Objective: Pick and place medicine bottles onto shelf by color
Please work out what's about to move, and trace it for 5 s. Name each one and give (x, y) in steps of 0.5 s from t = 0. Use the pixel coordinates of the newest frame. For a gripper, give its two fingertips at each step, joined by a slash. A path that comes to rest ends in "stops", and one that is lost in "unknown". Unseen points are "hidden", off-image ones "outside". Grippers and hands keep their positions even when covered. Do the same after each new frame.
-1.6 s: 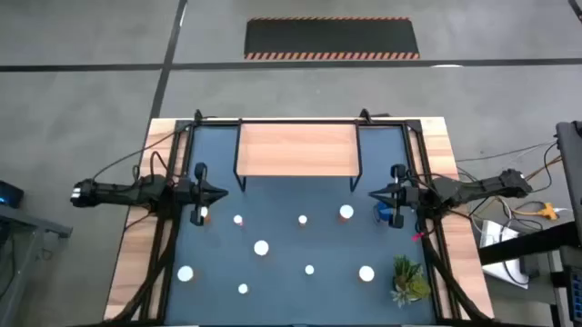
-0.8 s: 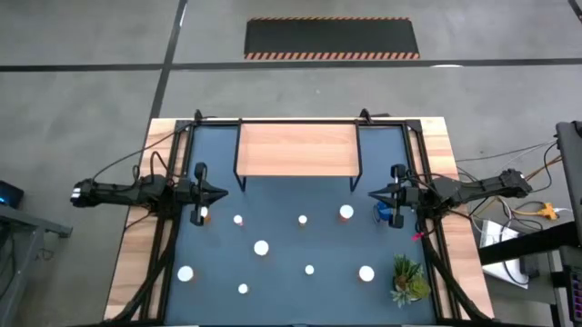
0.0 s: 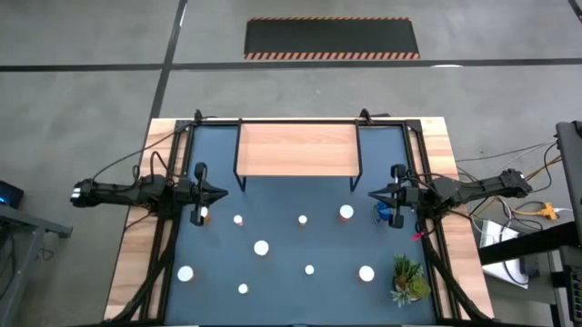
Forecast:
robot's left gripper: (231, 195)/(231, 195) (231, 195)/(231, 195) (231, 195)/(231, 195) (230, 193)/(230, 193) (223, 187)/(223, 187) (209, 171)/(209, 171) (222, 166)/(222, 166) (260, 177)/(260, 177) (287, 209)/(287, 209) (286, 236)/(286, 236) (276, 238)/(276, 238)
robot's right gripper: (363, 198)/(363, 198) (363, 198)/(363, 198) (363, 198)/(363, 197) (364, 199)/(364, 199) (365, 197)/(365, 197) (366, 196)/(366, 196) (379, 183)/(379, 183) (394, 174)/(394, 174) stops

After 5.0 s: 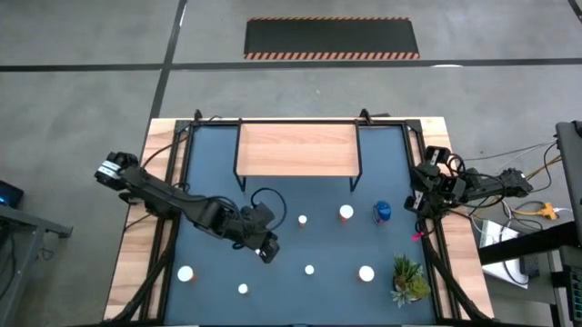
large orange medicine bottle with white cap: (262, 249) hidden hidden hidden hidden hidden hidden (277, 194) (272, 157) hidden hidden
robot's left gripper: (276, 238)/(276, 238) (270, 241)/(273, 246) (265, 235)/(266, 255) (264, 239)/(265, 259) (261, 239)/(262, 257) (261, 241)/(262, 254) (274, 247)/(275, 260) (280, 204)/(283, 217) (265, 149)/(271, 160) (256, 147)/(263, 156) (252, 150)/(259, 159)

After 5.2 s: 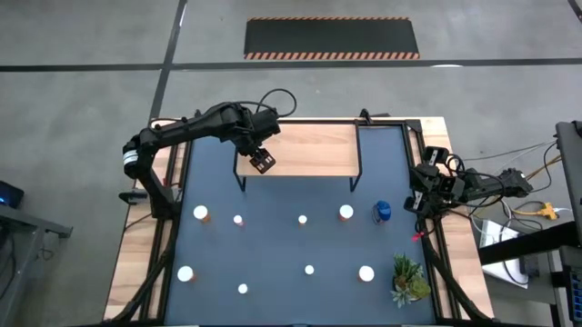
robot's left gripper: (252, 150)/(259, 159) (249, 147)/(258, 159) (259, 148)/(263, 156) (268, 158)/(268, 158) (266, 159)/(266, 160) (262, 159)/(262, 160) (258, 154)/(258, 154) (255, 153)/(255, 153) (256, 166)/(256, 167) (251, 149)/(251, 150) (248, 144)/(248, 144)

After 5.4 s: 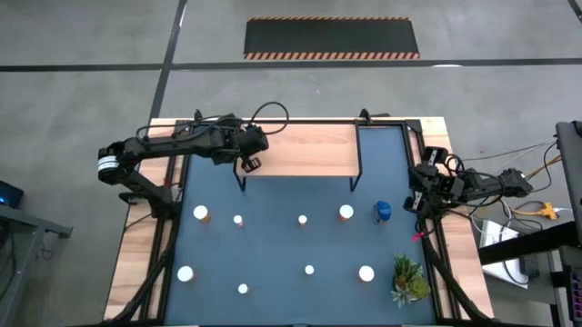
robot's left gripper: (246, 139)/(246, 139) (259, 135)/(259, 135) (261, 136)/(261, 136) (292, 207)/(292, 208) (285, 235)/(285, 236) (266, 226)/(266, 227) (258, 221)/(258, 221) (258, 222)/(258, 222) (258, 222)/(258, 222) (248, 204)/(248, 204) (245, 202)/(245, 203)
robot's right gripper: (394, 173)/(395, 173) (394, 173)/(394, 173) (394, 173)/(394, 173) (392, 182)/(392, 182) (359, 195)/(359, 195) (332, 213)/(332, 213) (320, 218)/(320, 218) (310, 226)/(310, 226) (304, 222)/(304, 221) (302, 225)/(301, 213) (303, 226)/(302, 212)

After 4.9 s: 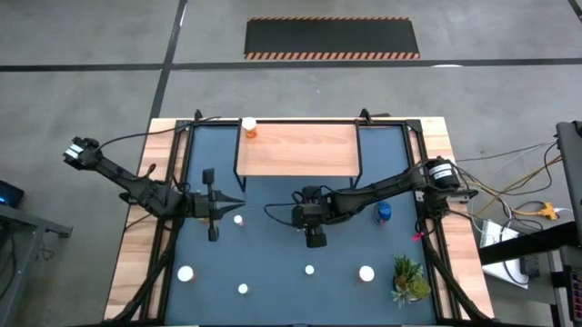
small orange medicine bottle with white cap: hidden hidden hidden hidden (295, 213) (292, 173) (295, 147) (295, 135) (292, 135) (288, 135) (285, 134)
robot's right gripper: (302, 225)/(301, 212) (302, 224)/(301, 213) (303, 224)/(302, 219) (301, 229)/(300, 224) (297, 219)/(296, 214) (291, 174)/(291, 168) (295, 143)/(297, 138) (294, 138)/(296, 134) (292, 138)/(294, 134) (284, 138)/(286, 134) (284, 133)/(286, 129)

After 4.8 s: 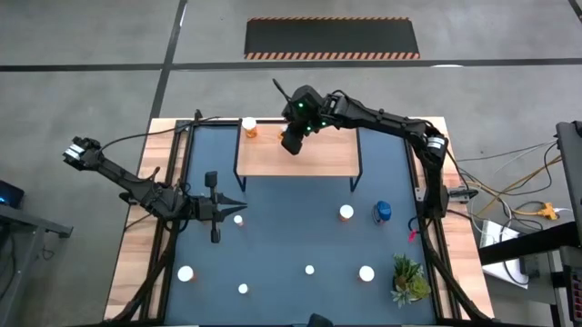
robot's right gripper: (282, 133)/(284, 129) (285, 136)/(288, 132) (283, 134)/(287, 127) (295, 138)/(297, 134) (286, 123)/(286, 123) (285, 127)/(285, 127) (282, 132)/(282, 132) (277, 161)/(277, 161) (277, 163)/(277, 163) (278, 152)/(278, 152) (280, 141)/(280, 141)

